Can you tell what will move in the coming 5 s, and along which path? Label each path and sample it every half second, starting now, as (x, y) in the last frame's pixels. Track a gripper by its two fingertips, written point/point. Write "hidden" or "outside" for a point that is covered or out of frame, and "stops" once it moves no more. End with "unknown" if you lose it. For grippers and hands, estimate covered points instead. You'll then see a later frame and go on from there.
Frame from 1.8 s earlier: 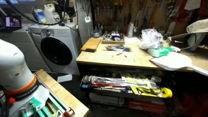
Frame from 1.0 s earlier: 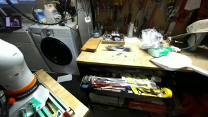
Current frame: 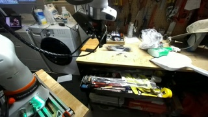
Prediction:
gripper: (101, 47)/(93, 39) (108, 68)/(103, 57) (109, 84)/(106, 71) (110, 83)/(107, 71) (114, 87)/(112, 74) (120, 96)/(118, 83) (123, 103)/(121, 90) (124, 104)/(122, 91) (123, 106)/(121, 93) (123, 108)/(121, 95) (122, 107)/(120, 94)

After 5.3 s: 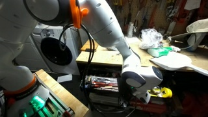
black tool drawer: (124, 82) (124, 82) (124, 82) (124, 82) (125, 86) (126, 92) stops
gripper: (121, 106)/(119, 94) (120, 101)/(119, 89) (122, 105)/(120, 92) (124, 107)/(122, 95) (124, 112)/(122, 100) outside/(123, 109) outside/(124, 110) (131, 116)/(125, 101) (118, 111)/(109, 98) (107, 89)/(97, 81) (100, 66)/(90, 60)

